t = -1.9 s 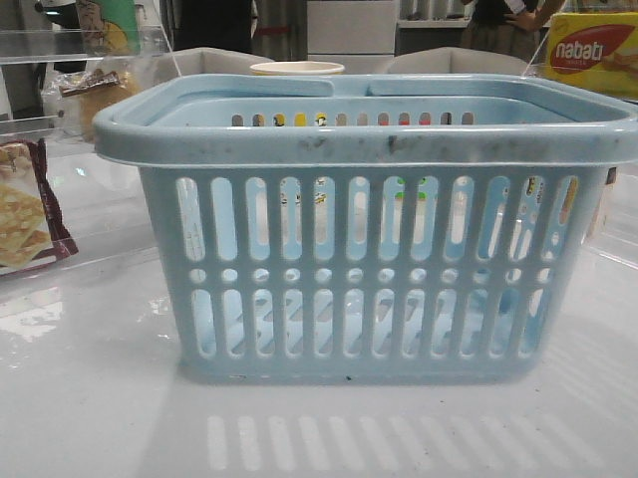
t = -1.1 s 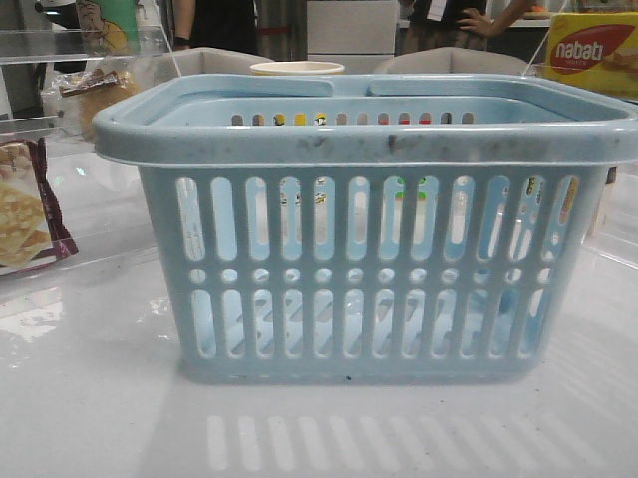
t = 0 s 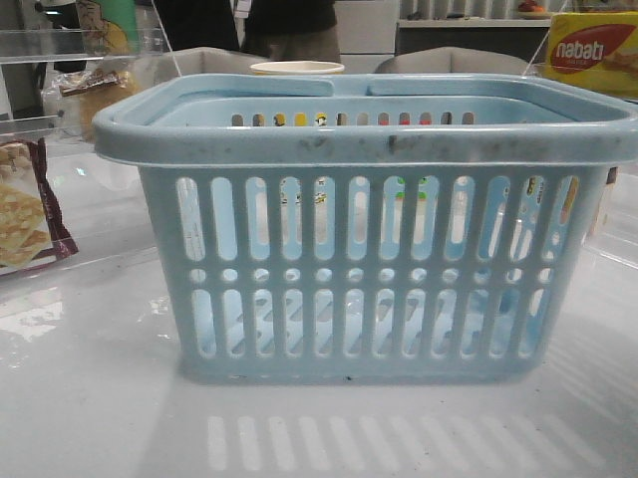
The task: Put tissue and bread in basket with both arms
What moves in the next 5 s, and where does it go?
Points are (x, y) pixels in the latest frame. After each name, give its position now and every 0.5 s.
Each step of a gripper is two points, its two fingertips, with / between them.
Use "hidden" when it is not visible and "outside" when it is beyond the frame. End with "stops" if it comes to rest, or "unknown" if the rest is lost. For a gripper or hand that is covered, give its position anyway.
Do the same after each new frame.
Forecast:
black tissue pack: hidden hidden hidden hidden hidden hidden (584, 6) (460, 67) (446, 242) (475, 326) (472, 327)
robot's left gripper: outside outside outside outside outside outside outside outside outside outside outside/(20, 58)
robot's right gripper: outside outside outside outside outside outside outside (472, 84)/(506, 88) (449, 98)/(506, 97) outside outside

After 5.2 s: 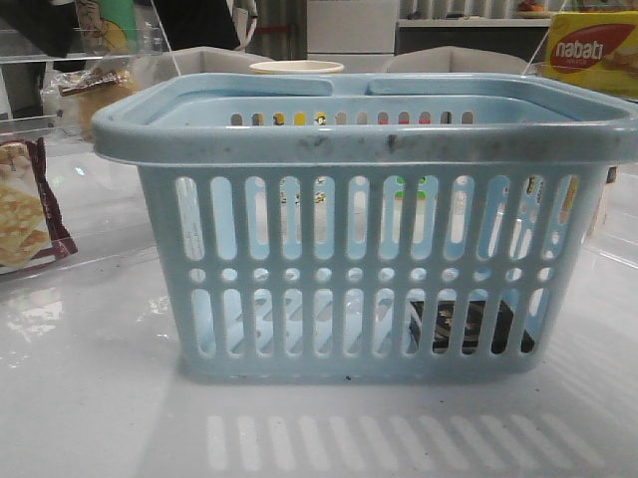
bread in clear wrapper: (96, 101) (96, 101) (95, 97) (95, 94) (142, 79) (259, 47) (328, 134) (342, 261) stops
robot's left gripper: outside/(73, 48) (30, 57)/(103, 63) (64, 96)/(123, 100) (86, 98)/(104, 99) (89, 15)/(105, 16) outside (303, 67)/(352, 71) outside outside outside outside

